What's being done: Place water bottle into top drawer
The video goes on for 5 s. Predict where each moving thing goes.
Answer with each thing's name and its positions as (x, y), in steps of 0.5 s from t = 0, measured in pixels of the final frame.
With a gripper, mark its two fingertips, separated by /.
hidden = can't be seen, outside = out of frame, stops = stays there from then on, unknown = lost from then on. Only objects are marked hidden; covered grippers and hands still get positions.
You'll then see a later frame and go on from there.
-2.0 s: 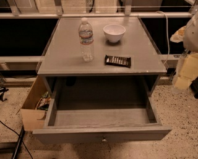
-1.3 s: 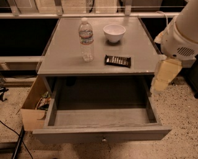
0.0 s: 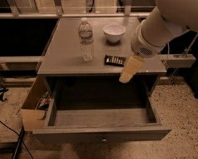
robot gripper: (123, 81)/(133, 36) (115, 74)/(127, 32) (104, 63)/(118, 27) (97, 58)/(111, 25) (89, 53)/(104, 23) (84, 52)/(98, 22) (80, 51)/(94, 22) (76, 49)/(89, 24) (76, 46)/(86, 27) (77, 44)/(84, 31) (78, 42)/(85, 30)

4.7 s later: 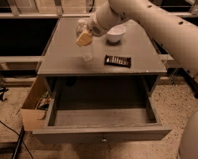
clear plastic water bottle: (85, 41) (87, 38) (91, 34) (98, 40) (101, 51) (103, 63) (104, 76) (104, 82) (104, 88) (104, 91) (104, 91)
robot gripper: (77, 43)/(84, 32) (79, 41)/(86, 29) (82, 39)/(89, 25) (88, 44)/(96, 30) (91, 54)/(99, 39) (92, 66)/(101, 51) (94, 78)/(102, 64) (94, 84)/(102, 70) (94, 91)/(102, 77) (95, 94)/(103, 81) (96, 93)/(103, 81)

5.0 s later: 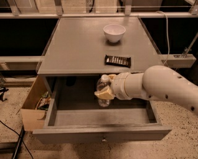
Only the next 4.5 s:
clear plastic water bottle: (104, 91) (105, 92) (107, 96) (107, 100) (106, 101) stops
robot gripper: (96, 93)/(103, 81) (97, 95)/(104, 83) (99, 99)/(105, 87) (100, 103)/(106, 91) (99, 103)/(105, 92) (98, 103)/(105, 92) (98, 104)/(105, 93) (98, 106)/(107, 91) (97, 112)/(111, 86) (97, 116)/(115, 83)

